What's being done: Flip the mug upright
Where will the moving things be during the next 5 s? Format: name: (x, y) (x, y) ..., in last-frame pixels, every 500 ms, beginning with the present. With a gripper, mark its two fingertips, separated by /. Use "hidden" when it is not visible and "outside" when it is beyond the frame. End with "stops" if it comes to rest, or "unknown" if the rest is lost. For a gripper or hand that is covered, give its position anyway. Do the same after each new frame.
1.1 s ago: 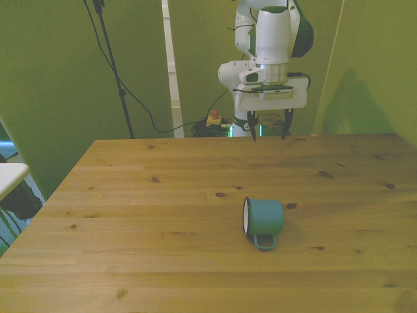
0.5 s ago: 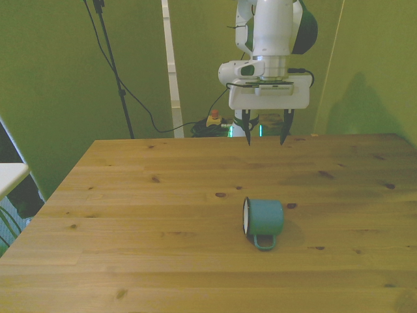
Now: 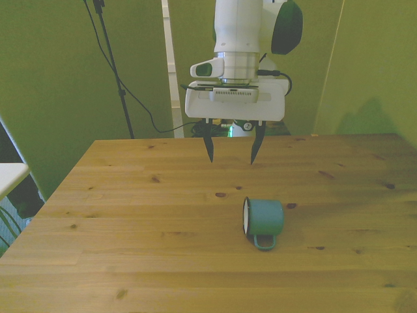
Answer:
teal enamel mug: (263, 220) (263, 220) (263, 220) (264, 221) (264, 221) (265, 221) (265, 221) (273, 221) (272, 221) (268, 212) (265, 202)
gripper: (214, 157)/(250, 159) (212, 178)/(249, 174) (216, 198)/(251, 188) (233, 215)/(264, 197) (263, 215)/(289, 192) (265, 211)/(287, 185) (269, 212)/(287, 187) (277, 210)/(286, 196) (279, 207)/(283, 201) (279, 195)/(279, 195) (282, 199)/(282, 199)

